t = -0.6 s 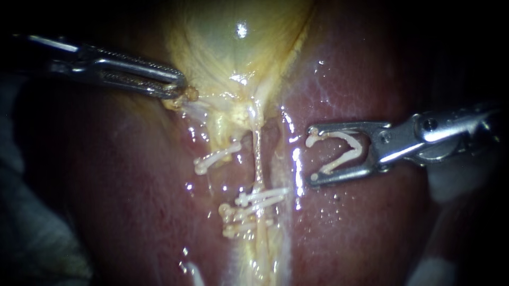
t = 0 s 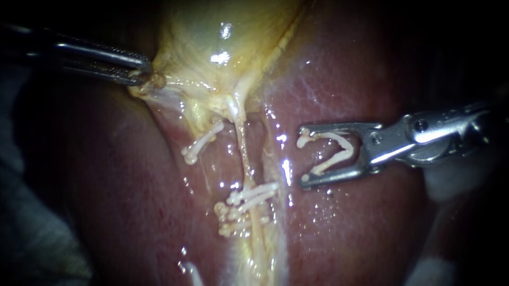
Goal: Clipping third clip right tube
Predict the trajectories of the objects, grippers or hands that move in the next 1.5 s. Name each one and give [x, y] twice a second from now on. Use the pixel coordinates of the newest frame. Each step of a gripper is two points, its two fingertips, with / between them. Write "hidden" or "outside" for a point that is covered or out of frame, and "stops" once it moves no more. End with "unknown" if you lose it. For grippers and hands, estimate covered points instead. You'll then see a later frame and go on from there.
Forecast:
white surgical clip: [327, 151] [286, 152] [251, 160] [237, 161]
right gripper: [301, 130]/[301, 182] [264, 131]/[258, 176] [228, 143]/[222, 181] [209, 147]/[208, 180]

